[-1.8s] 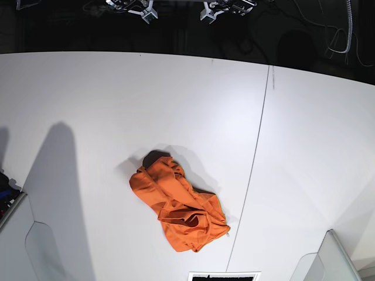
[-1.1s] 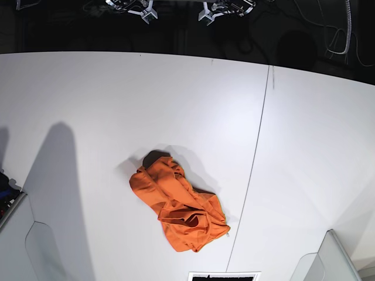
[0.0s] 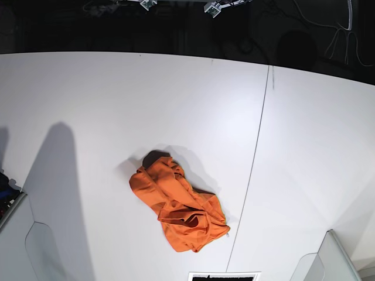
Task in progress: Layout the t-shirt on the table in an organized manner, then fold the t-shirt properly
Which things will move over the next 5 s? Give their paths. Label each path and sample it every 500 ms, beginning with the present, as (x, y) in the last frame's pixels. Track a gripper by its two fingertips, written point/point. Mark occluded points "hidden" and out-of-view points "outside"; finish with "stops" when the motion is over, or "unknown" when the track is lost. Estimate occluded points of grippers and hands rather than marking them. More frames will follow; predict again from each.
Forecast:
orange t-shirt: (179, 204) (179, 204) (179, 204) (179, 204) (179, 204) (174, 197) (168, 188) (161, 179) (153, 169) (148, 163) (145, 160)
robot's left gripper: outside (237, 12)/(227, 5) (302, 85)/(290, 76) (305, 117)/(288, 104) (298, 122)/(281, 110) (299, 123)/(282, 110) (299, 126)/(282, 114) (299, 141)/(282, 130) (252, 148)/(236, 130) (195, 195)/(176, 170) (163, 217)/(146, 198)
robot's right gripper: outside outside/(156, 3) (156, 26)/(146, 39) (155, 154)/(139, 163) (176, 228)/(161, 232) (176, 216)/(169, 218) (177, 250)/(176, 250) (104, 193)/(102, 193) (44, 136)/(26, 130) (70, 137)/(55, 131) (109, 142)/(94, 139)

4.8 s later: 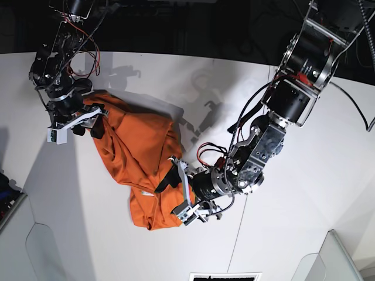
orange t-shirt: (145, 160) (146, 161) (146, 161) (137, 154) (111, 138) (103, 121) (103, 121) (99, 122) (95, 123) stops
robot's left gripper: (170, 211)/(152, 191) (153, 203)/(136, 185) (136, 195)/(132, 192) (90, 225)/(89, 223) (65, 169)/(65, 168) (80, 175)/(70, 154) (152, 200)/(139, 183) (154, 165)/(141, 148) (157, 180)/(157, 180) (187, 203)/(187, 202) (143, 200)/(132, 187)
robot's right gripper: (97, 142)/(82, 138) (108, 141)/(96, 139) (104, 140)/(101, 140) (102, 135)/(101, 135) (52, 99)/(51, 99) (34, 112)/(22, 106) (74, 184)/(59, 183) (121, 188)/(108, 193) (83, 193)/(83, 193) (7, 187)/(7, 187) (24, 162)/(24, 162)

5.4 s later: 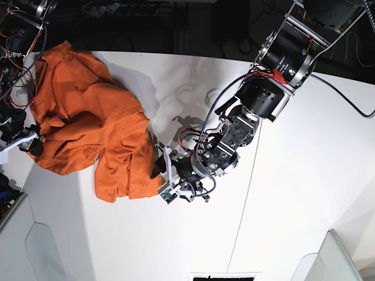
orange t-shirt: (93, 124) (92, 124) (90, 123) (90, 123) (96, 126) (117, 139) (130, 144) (128, 143) (128, 143) (128, 137) (129, 125)
robot's left gripper: (158, 197)/(144, 181) (130, 185)/(130, 184) (195, 190)/(194, 189) (190, 206)/(175, 191) (144, 183)/(130, 171) (197, 199)/(196, 198) (240, 194)/(231, 188) (259, 197)/(247, 190) (255, 197)/(236, 187) (246, 223)/(228, 213) (244, 185)/(228, 173)
robot's right gripper: (36, 159)/(27, 155) (63, 150)/(54, 146) (48, 144)/(47, 144) (48, 145)/(47, 145) (53, 145)/(49, 143) (49, 143)/(48, 142) (44, 142)/(43, 141) (48, 169)/(40, 166) (82, 166)/(67, 166) (87, 148)/(79, 148) (87, 128)/(78, 129)

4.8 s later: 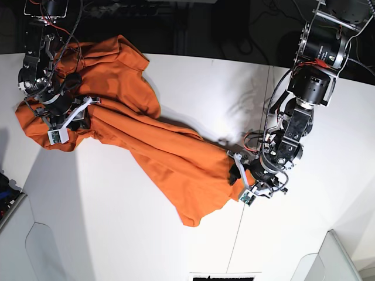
orange t-shirt: (129, 129) (130, 120) (131, 117) (131, 117) (138, 121) (138, 121) (138, 118) stops
robot's left gripper: (242, 201)/(225, 190) (256, 163)/(241, 153) (260, 188)/(244, 177) (241, 162)/(240, 161) (245, 203)/(243, 202) (243, 189)/(242, 188) (263, 178)/(249, 165) (265, 186)/(251, 177) (250, 179)/(237, 170) (251, 182)/(239, 173) (245, 173)/(232, 164)

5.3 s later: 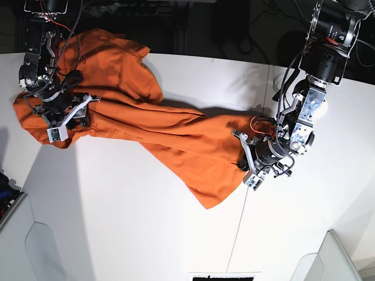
robot's left gripper: (236, 170)/(235, 169) (238, 197)/(237, 196) (246, 208)/(242, 204) (255, 210)/(241, 199) (261, 184)/(249, 176) (251, 178)/(244, 173) (263, 168)/(263, 168) (265, 121)/(259, 105) (265, 169)/(254, 158) (256, 167)/(245, 157) (251, 173)/(245, 168)

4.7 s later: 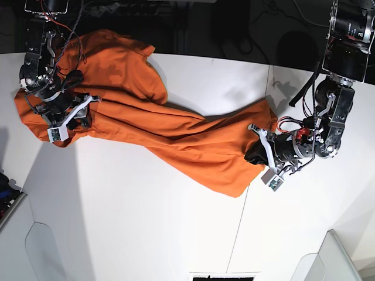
orange t-shirt: (141, 115) (141, 115) (141, 115) (141, 115) (141, 115) (141, 114) (141, 114) (141, 115) (141, 115) (141, 116) (147, 122)
robot's left gripper: (245, 162)/(241, 160) (256, 176)/(245, 166) (255, 168)/(244, 158) (247, 163)/(244, 161) (259, 170)/(247, 160) (256, 169)/(244, 159) (246, 160)/(245, 159) (244, 176)/(243, 175) (245, 177)/(244, 176) (245, 176)/(244, 175) (259, 190)/(258, 190)
robot's right gripper: (87, 131)/(75, 132) (87, 131)/(75, 132) (87, 131)/(74, 132) (87, 131)/(75, 132) (87, 131)/(75, 132) (87, 131)/(75, 132) (87, 131)/(75, 132) (83, 133)/(70, 134) (52, 144)/(40, 141) (80, 143)/(63, 141) (71, 156)/(71, 156)

